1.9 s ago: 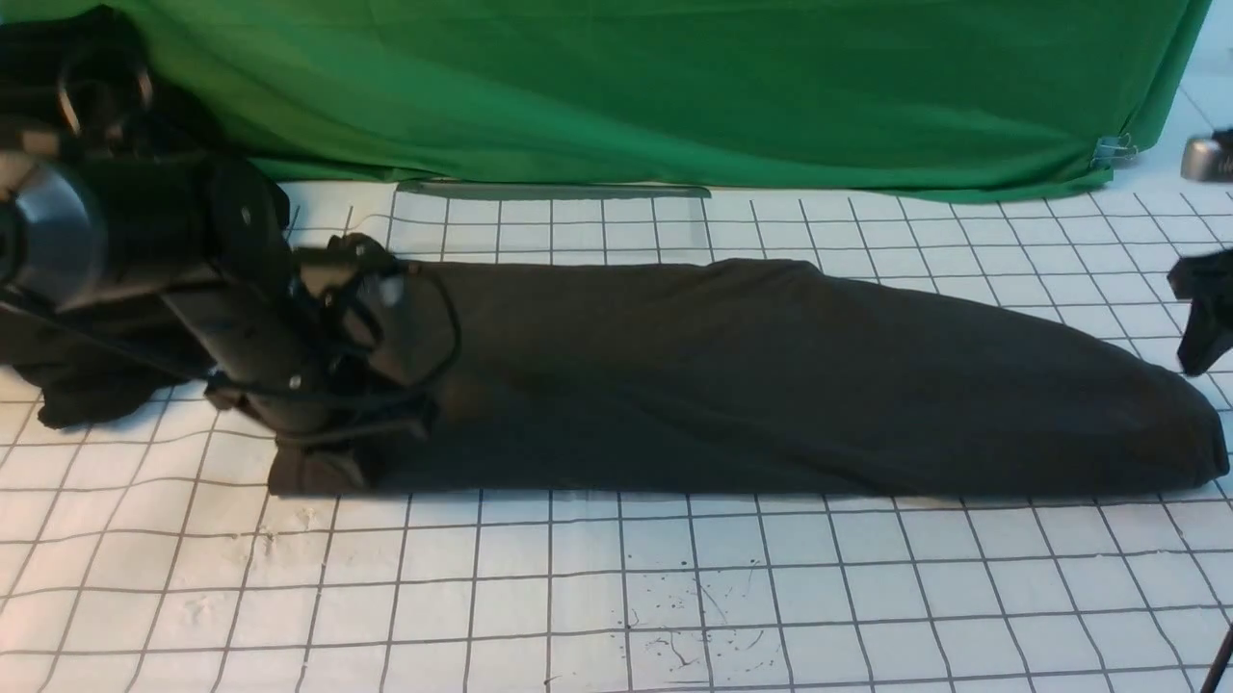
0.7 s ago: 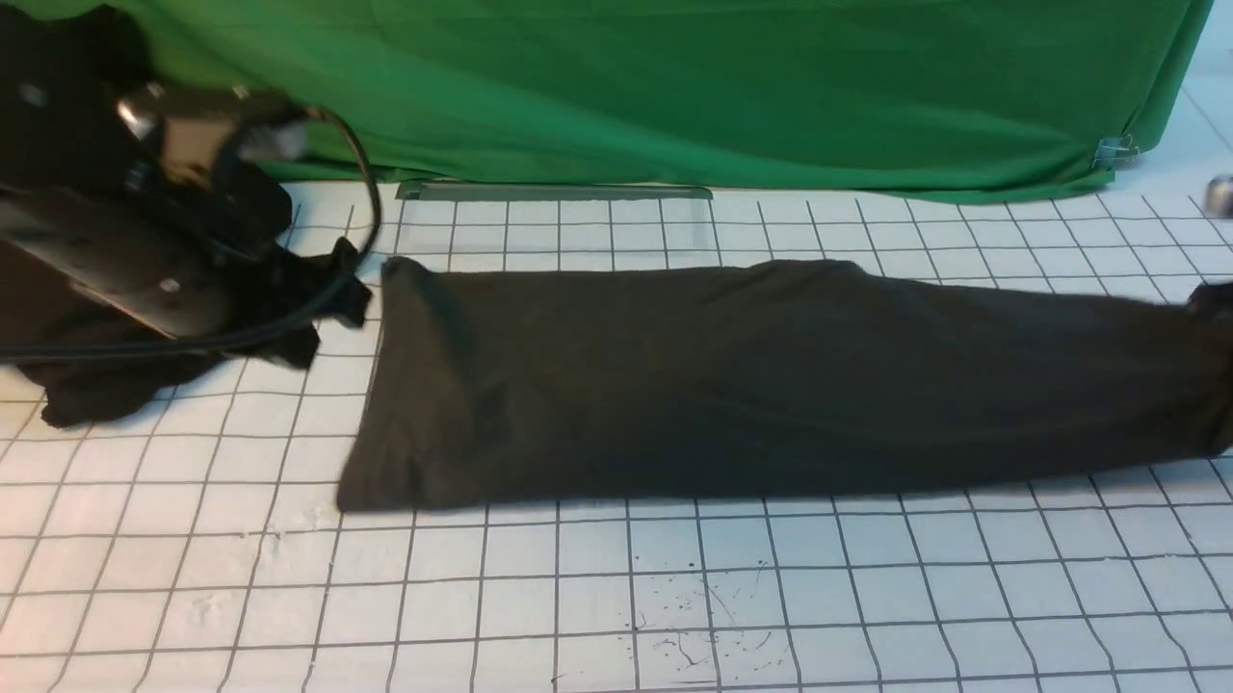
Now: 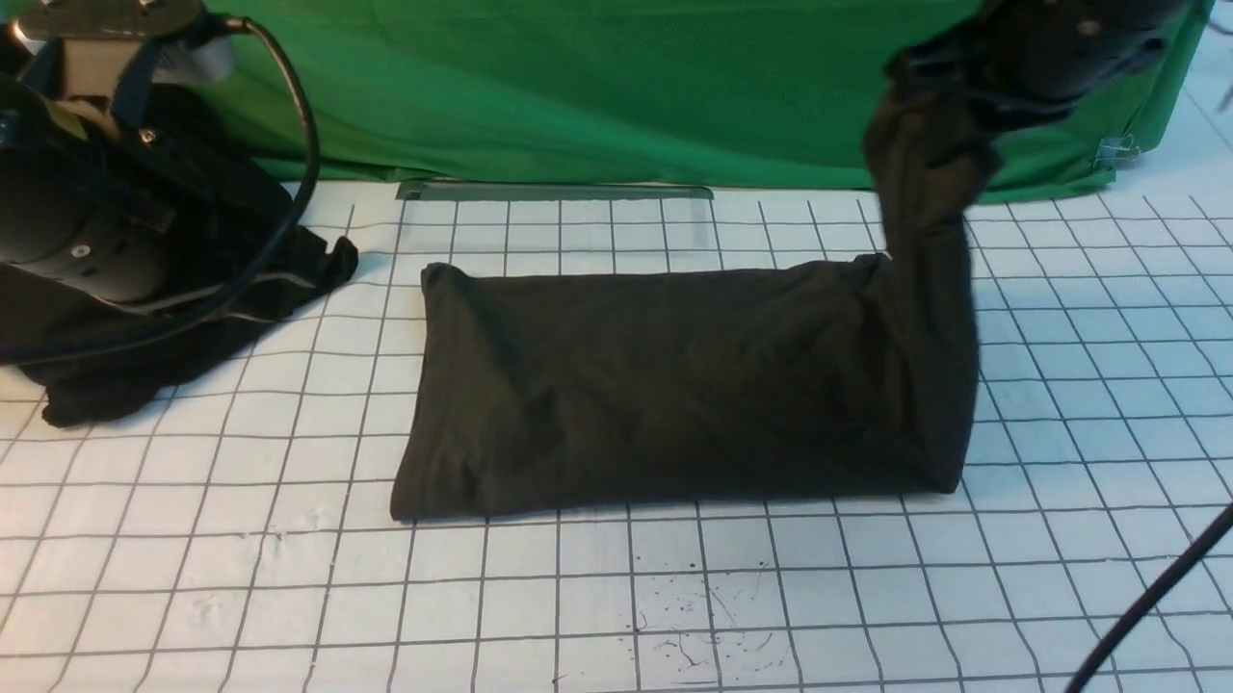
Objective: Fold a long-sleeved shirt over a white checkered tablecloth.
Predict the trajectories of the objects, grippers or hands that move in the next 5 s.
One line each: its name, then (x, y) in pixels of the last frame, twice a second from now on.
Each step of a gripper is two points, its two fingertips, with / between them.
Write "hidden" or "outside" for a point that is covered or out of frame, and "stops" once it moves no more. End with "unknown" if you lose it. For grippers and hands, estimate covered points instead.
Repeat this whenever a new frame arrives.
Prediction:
dark long-sleeved shirt: (717, 370) (640, 391) stops
robot's left gripper: (269, 293)/(269, 293) (279, 300)/(280, 300) (281, 325)/(282, 325) (416, 360)/(417, 360) (418, 353)/(445, 349) (432, 391)/(451, 389) (432, 324)/(435, 324) (373, 306)/(424, 313) (513, 373)/(515, 373) (459, 427)/(460, 427) (347, 223)/(348, 223)
robot's right gripper: (917, 149)/(923, 148) (520, 330)/(527, 329) (428, 358)/(498, 346) (863, 266)/(864, 265) (844, 392)/(844, 392) (828, 373)/(828, 373) (810, 394)/(810, 394) (805, 395)/(805, 395) (803, 395)/(803, 395) (806, 483)/(806, 482) (957, 174)/(957, 173)

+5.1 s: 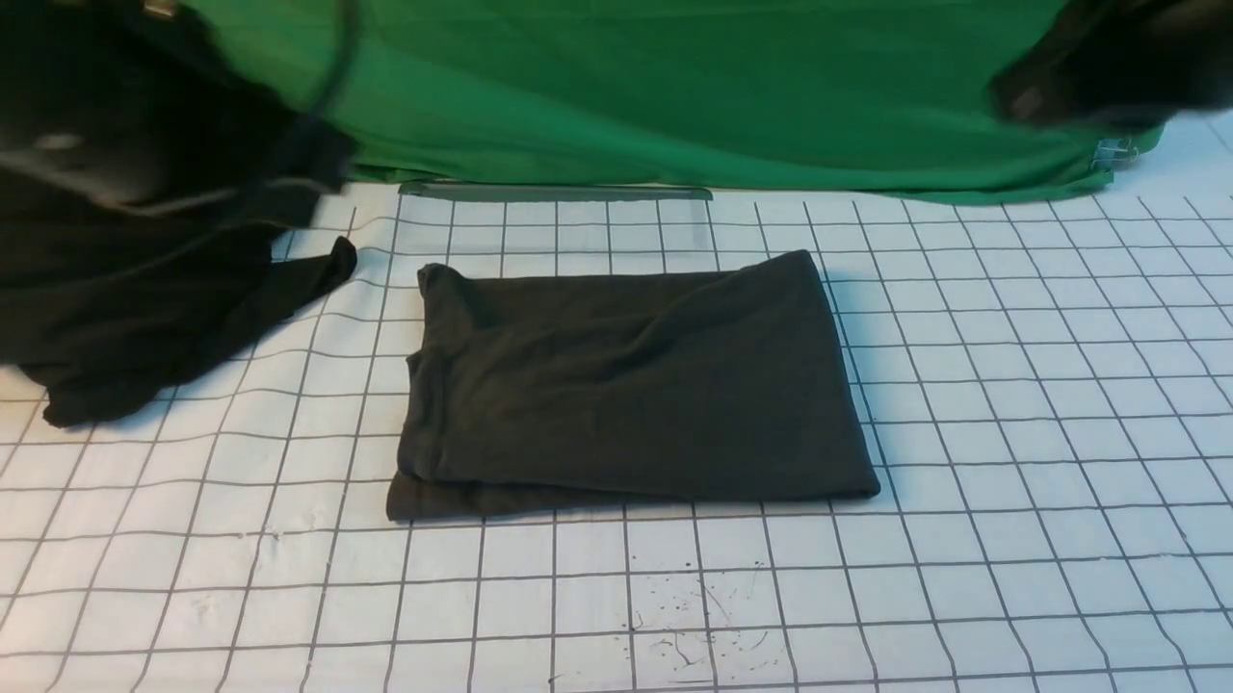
robot's left gripper: (303, 192)/(304, 193) outside outside outside outside/(2, 569) (40, 633)/(43, 633) stops
robot's right gripper: (1009, 99)/(1009, 98) outside outside outside outside outside outside outside outside outside outside

